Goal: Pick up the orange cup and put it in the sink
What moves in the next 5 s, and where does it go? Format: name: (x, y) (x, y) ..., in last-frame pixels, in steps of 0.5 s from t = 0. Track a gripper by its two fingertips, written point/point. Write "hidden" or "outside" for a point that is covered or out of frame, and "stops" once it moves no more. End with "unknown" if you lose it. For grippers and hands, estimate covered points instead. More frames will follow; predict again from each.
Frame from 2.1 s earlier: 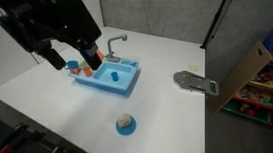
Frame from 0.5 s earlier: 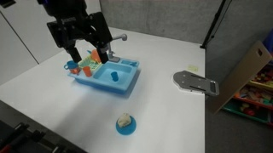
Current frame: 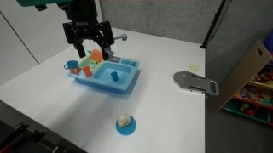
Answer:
gripper: (106, 60)/(84, 58) (100, 56)/(82, 53) (90, 55)/(73, 52) (85, 60)/(70, 55) (88, 66)/(74, 62) (89, 67)/(74, 62) (90, 67)/(76, 63) (92, 67)/(79, 64) (94, 70)/(81, 66) (94, 72)/(82, 69) (92, 72)/(86, 71)

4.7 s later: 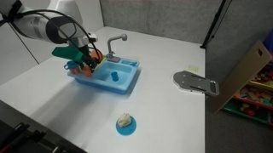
orange plastic cup: (87, 71) (89, 69) (94, 66) (99, 68) (102, 73) (104, 75) (105, 76) stops
gripper: (93, 72)/(84, 70) (92, 71)/(87, 70) (98, 67)/(92, 66) (103, 67)/(98, 66) (107, 75)/(101, 73) (108, 77)/(102, 76) (109, 77)/(104, 75) (109, 79)/(104, 77) (110, 79)/(102, 77) (111, 78)/(100, 74) (111, 73)/(99, 69)

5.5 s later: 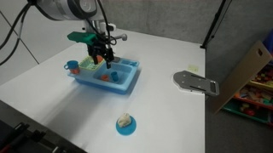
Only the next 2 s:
gripper: (109, 68)/(97, 64) (98, 59)/(86, 56) (87, 45)/(72, 43) (73, 31)/(55, 29) (54, 14)/(30, 12)

